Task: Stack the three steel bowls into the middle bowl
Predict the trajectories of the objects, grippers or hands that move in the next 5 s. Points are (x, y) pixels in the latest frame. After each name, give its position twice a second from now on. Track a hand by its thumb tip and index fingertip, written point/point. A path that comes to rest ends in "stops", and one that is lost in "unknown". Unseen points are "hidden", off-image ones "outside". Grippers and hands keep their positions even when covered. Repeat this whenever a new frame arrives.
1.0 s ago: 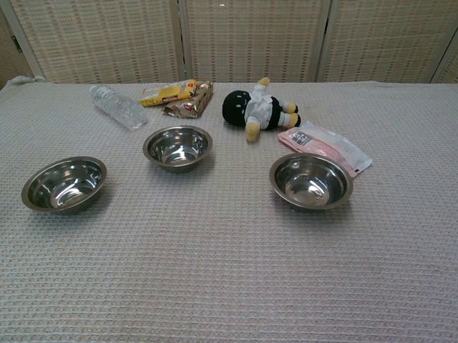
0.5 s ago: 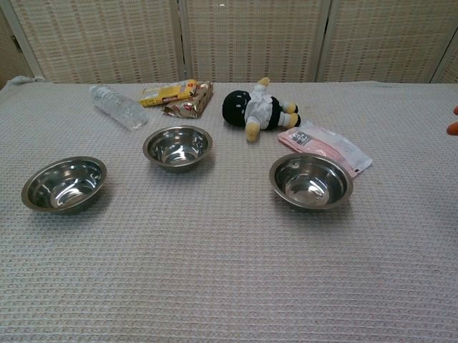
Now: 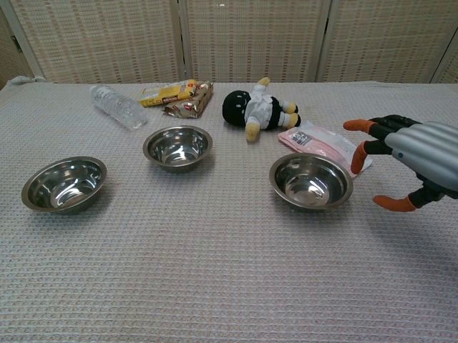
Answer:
steel bowl: (311, 182) (311, 182) (283, 159) (225, 117) (203, 131) (184, 144) (177, 149) stops
steel bowl: (64, 185) (64, 185) (64, 185) (64, 185) (64, 185) (64, 185) (64, 185) (64, 185) (64, 185) (73, 184) (92, 147)
right robot hand: (374, 199)/(355, 172) (339, 204)/(333, 199) (307, 167)/(303, 163) (247, 120)/(244, 117) (219, 141)/(214, 137) (201, 162)/(186, 125) (228, 153)/(208, 82) outside outside outside outside
left robot hand: outside outside outside outside outside outside outside (0, 236)/(42, 175) (46, 223)/(75, 182) (55, 207)/(57, 202) (69, 159)/(72, 156)

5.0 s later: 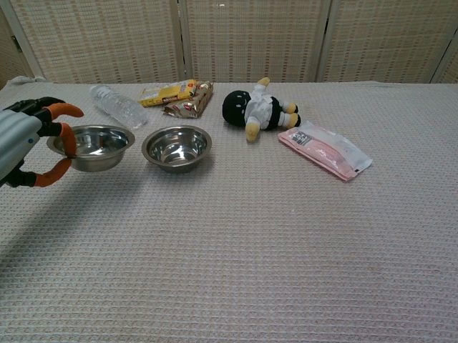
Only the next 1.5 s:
steel bowl: (92, 147) (156, 129) (173, 145) (176, 148)
left robot hand: (69, 159)/(72, 156) (135, 139)/(137, 134) (147, 155)/(165, 113) (77, 177)/(103, 120)

